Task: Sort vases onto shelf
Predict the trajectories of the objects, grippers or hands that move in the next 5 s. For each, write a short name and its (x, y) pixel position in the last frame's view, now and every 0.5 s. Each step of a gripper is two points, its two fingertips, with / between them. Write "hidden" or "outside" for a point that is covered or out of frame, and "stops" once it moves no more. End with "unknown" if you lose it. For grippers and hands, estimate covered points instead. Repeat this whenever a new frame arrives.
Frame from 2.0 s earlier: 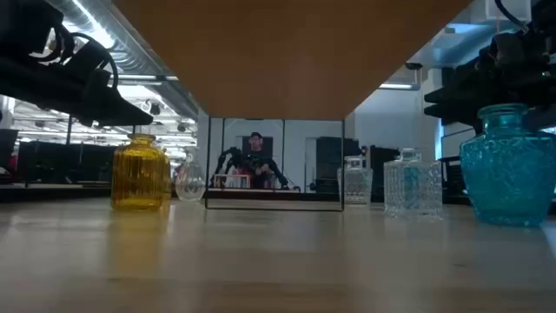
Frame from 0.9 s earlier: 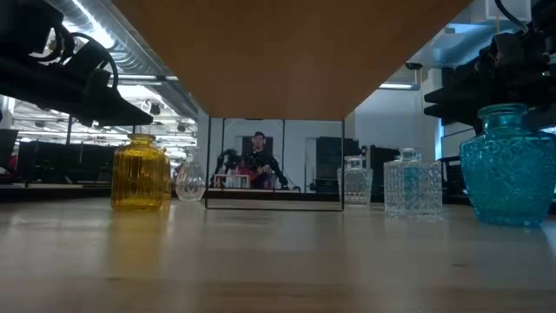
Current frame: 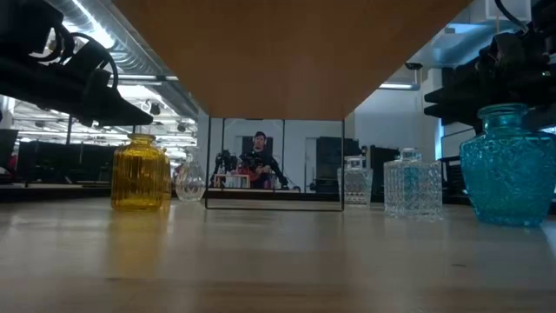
robot's left gripper: (150, 120)/(152, 118) (150, 120)/(152, 118) (152, 115)/(154, 112) (135, 25)/(133, 16) outside outside outside outside outside outside outside
robot's right gripper: (418, 97)/(418, 106) (417, 57)/(416, 72) (442, 12)/(435, 26) outside (338, 82)/(343, 84) (354, 117)/(359, 120) (354, 138)/(360, 140) (353, 159)/(359, 160) (358, 151)/(359, 151) (316, 36)/(316, 36) (290, 6)/(290, 6)

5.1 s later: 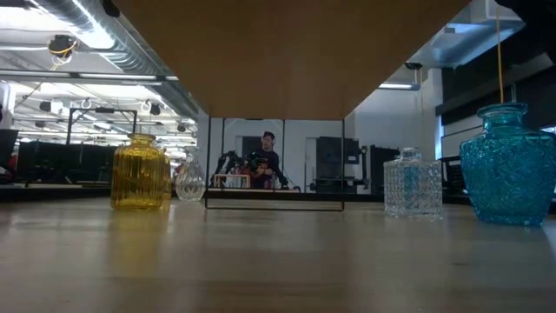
round blue glass vase: (508, 169) (508, 169) (508, 169) (508, 169) (508, 169) (508, 169) (508, 169) (510, 164) (513, 152) (516, 142) hidden
robot's left gripper: outside outside outside outside outside outside outside (171, 35)/(172, 27) (171, 36)/(172, 28) (171, 38)/(173, 30) (171, 40)/(173, 33)
robot's right gripper: (294, 15)/(294, 15) (292, 19)/(292, 19) (288, 27)/(288, 35) (277, 21)/(278, 36) (286, 7)/(288, 22) (367, 7)/(365, 18) (439, 24)/(440, 37) (478, 62)/(478, 67) (494, 119)/(494, 122) (479, 62)/(479, 63) outside

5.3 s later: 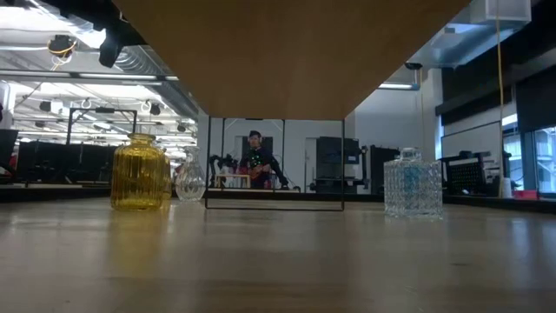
robot's left gripper: (171, 42)/(172, 35) (166, 49)/(167, 41) (166, 47)/(167, 39) (166, 47)/(167, 39) (166, 47)/(167, 39) (166, 47)/(167, 40) (167, 50)/(168, 44) stops

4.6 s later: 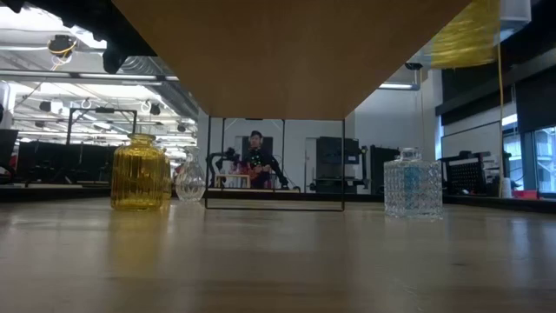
clear square glass vase: (413, 185) (413, 185) (413, 185) (413, 185) (413, 185) (413, 185) (413, 185) (413, 185) (413, 185) (411, 162) (388, 78)
robot's right gripper: outside outside outside outside outside outside (351, 10)/(358, 19) (398, 111)/(407, 115) (404, 135)/(414, 138) (407, 143)/(408, 143) (374, 32)/(374, 33)

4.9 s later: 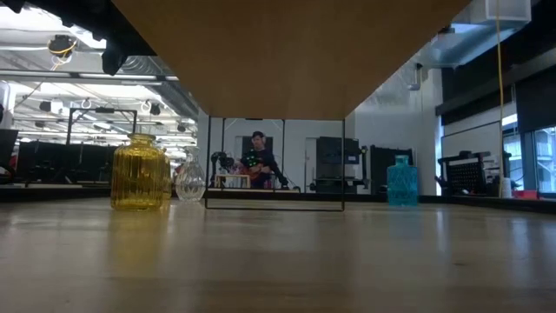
robot's right gripper: (381, 48)/(382, 48) (339, 27)/(339, 27) (338, 26)/(338, 26) (327, 34)/(327, 34) (325, 34)/(330, 37) (328, 21)/(338, 27) (408, 36)/(417, 39) (542, 43)/outside outside outside outside

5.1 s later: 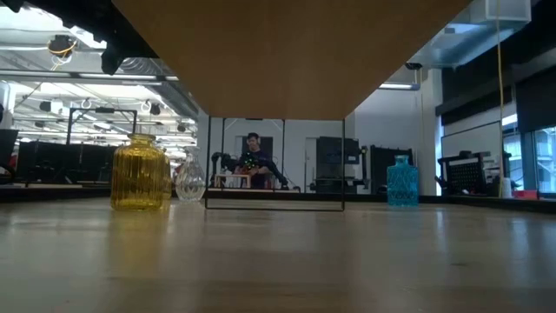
robot's left gripper: (169, 55)/(171, 48) (170, 51)/(171, 44) outside outside (265, 15)/outside (262, 16)/outside outside (216, 32)/(215, 5) (230, 57)/(229, 34) (232, 54)/(228, 33) (233, 59)/(230, 39)

